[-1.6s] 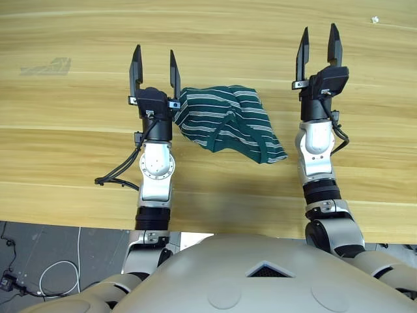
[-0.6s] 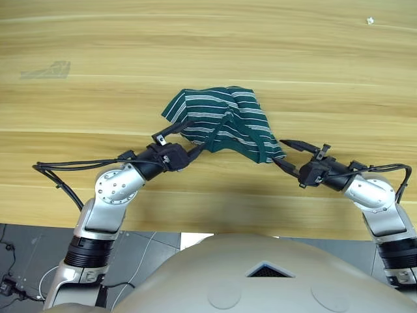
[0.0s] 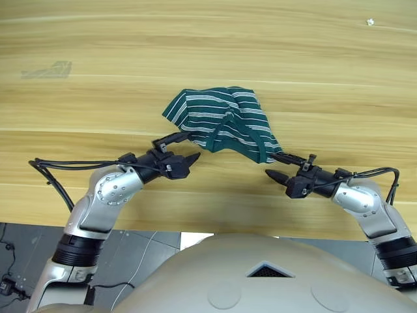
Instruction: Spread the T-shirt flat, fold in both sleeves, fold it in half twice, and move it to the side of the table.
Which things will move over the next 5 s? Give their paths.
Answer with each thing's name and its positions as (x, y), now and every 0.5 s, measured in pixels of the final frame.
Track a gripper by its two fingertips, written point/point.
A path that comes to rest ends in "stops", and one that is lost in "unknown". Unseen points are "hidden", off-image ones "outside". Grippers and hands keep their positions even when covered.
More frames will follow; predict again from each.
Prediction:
green striped T-shirt: (227, 121) (227, 121) (227, 121) (226, 120) (236, 102) (250, 61) (253, 42) (245, 55) (242, 78) (238, 142) (238, 142)
left gripper: (192, 133)/(201, 153) (198, 133)/(207, 152) (205, 133)/(211, 150) (207, 131)/(209, 141) (194, 76)/(195, 81) outside outside (192, 82)/(192, 85) (184, 109)/(182, 113) (193, 187)/(192, 192) (189, 157)/(188, 185)
right gripper: (265, 171)/(270, 155) (264, 167)/(268, 152) (263, 163)/(267, 149) (265, 158)/(266, 151) (287, 102)/(289, 98) outside outside (295, 78)/(295, 74) (302, 85)/(304, 80) (289, 188)/(289, 183) (281, 202)/(281, 189)

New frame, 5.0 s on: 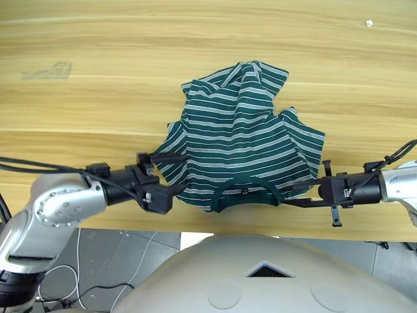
green striped T-shirt: (238, 142) (238, 142) (238, 142) (238, 142) (238, 140) (235, 142) (232, 150) (235, 158) (235, 156) (237, 155) (246, 145)
left gripper: (189, 157)/(188, 185) (191, 88)/(190, 128) (193, 35)/(192, 83) (196, 37)/(193, 85) (207, 28)/(197, 79) (190, 38)/(189, 87) (174, 41)/(180, 91) (171, 37)/(185, 77) (126, 0)/(186, 3) (131, 3)/(195, 6) (168, 17)/(208, 38)
right gripper: (281, 202)/(281, 189) (279, 123)/(280, 110) (274, 63)/(276, 51) (271, 69)/(276, 59) (292, 46)/(298, 33) (267, 64)/(269, 54) (256, 94)/(258, 88) (271, 108)/(272, 103) (270, 94)/(273, 85) (263, 73)/(265, 67) (307, 43)/(315, 39)

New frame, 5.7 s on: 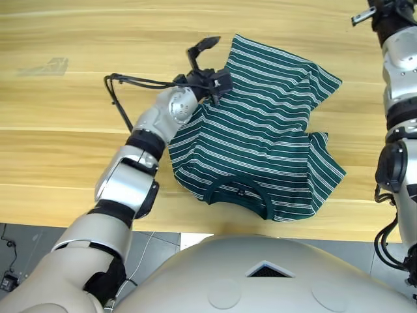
green striped T-shirt: (260, 132) (242, 125) (229, 122) (227, 121) (227, 121) (227, 121) (227, 121) (227, 121) (227, 121) (229, 121) (231, 121)
left gripper: (220, 37)/(225, 82) (195, 35)/(204, 78) (179, 42)/(194, 83) (80, 9)/(142, 23) (113, 77)/(137, 87) (168, 151)/(142, 162) (153, 139)/(137, 147) (142, 144)/(136, 147) (140, 142)/(138, 143) (159, 135)/(157, 136) (183, 139)/(179, 139)
right gripper: (368, 0)/(384, 0) (380, 0)/(398, 0) (355, 0)/(370, 0) (344, 6)/(357, 0) (354, 12)/(366, 5) (365, 19)/(378, 13) (366, 28)/(379, 22) (363, 34)/(376, 28) (357, 37)/(370, 31) (353, 38)/(365, 32) (350, 39)/(362, 33)

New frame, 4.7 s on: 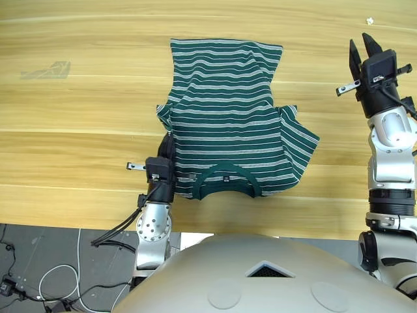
left gripper: (171, 132)/(169, 133) (191, 143)/(186, 142) (191, 142)/(184, 140) (164, 122)/(152, 119) (144, 106)/(129, 104) (151, 111)/(136, 108) (158, 115)/(144, 112) (160, 116)/(146, 114) (161, 118)/(147, 115) stops
right gripper: (351, 38)/(363, 33) (349, 40)/(361, 34) (341, 60)/(352, 54) (325, 108)/(332, 101) (311, 147)/(316, 139) (310, 144)/(315, 138) (310, 141)/(315, 136) (297, 142)/(302, 138) (282, 144)/(286, 141) (267, 146)/(270, 144) (260, 152)/(261, 149)

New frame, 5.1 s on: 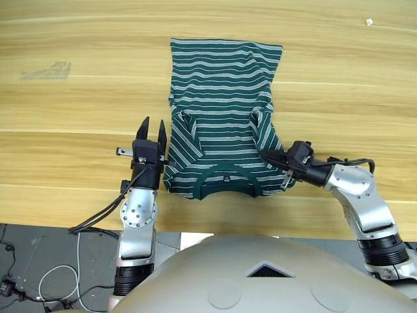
green striped T-shirt: (226, 119) (226, 119) (226, 119) (233, 124) (238, 131) (239, 136) (239, 136) (239, 136) (239, 136) (239, 138) (242, 147)
left gripper: (162, 119)/(149, 116) (166, 121)/(153, 117) (193, 168)/(186, 159) (177, 169)/(173, 157) (164, 162)/(157, 150) (111, 131)/(99, 117) (144, 169)/(145, 158) (171, 179)/(172, 171) (176, 182)/(177, 177) (174, 185)/(175, 182) (172, 191)/(172, 187)
right gripper: (259, 153)/(260, 151) (250, 172)/(255, 158) (276, 147)/(283, 134) (279, 171)/(285, 158) (282, 175)/(286, 160) (298, 154)/(306, 139) (305, 186)/(306, 175) (296, 198)/(296, 187) (291, 197)/(290, 191) (291, 196)/(291, 193) (311, 186)/(311, 181)

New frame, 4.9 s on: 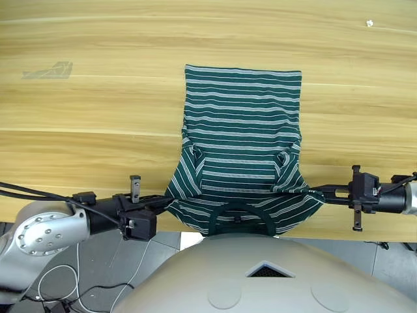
green striped T-shirt: (242, 151) (242, 128) (241, 113) (240, 100) (240, 96) (241, 93) (247, 107) (254, 124) (262, 142) (237, 160) (226, 160)
left gripper: (173, 201)/(173, 198) (168, 150)/(168, 147) (174, 110)/(172, 105) (182, 73)/(179, 66) (180, 71)/(161, 57) (193, 86)/(161, 66) (190, 75)/(149, 49) (183, 57)/(132, 24) (176, 38)/(115, 0) (208, 65)/(154, 31) (213, 71)/(162, 37)
right gripper: (309, 194)/(309, 190) (320, 151)/(320, 146) (313, 110)/(314, 103) (301, 68)/(304, 60) (301, 62)/(318, 45) (295, 66)/(328, 41) (290, 96)/(311, 67) (286, 132)/(289, 99) (281, 168)/(267, 132) (236, 192)/(225, 155) (220, 192)/(211, 155)

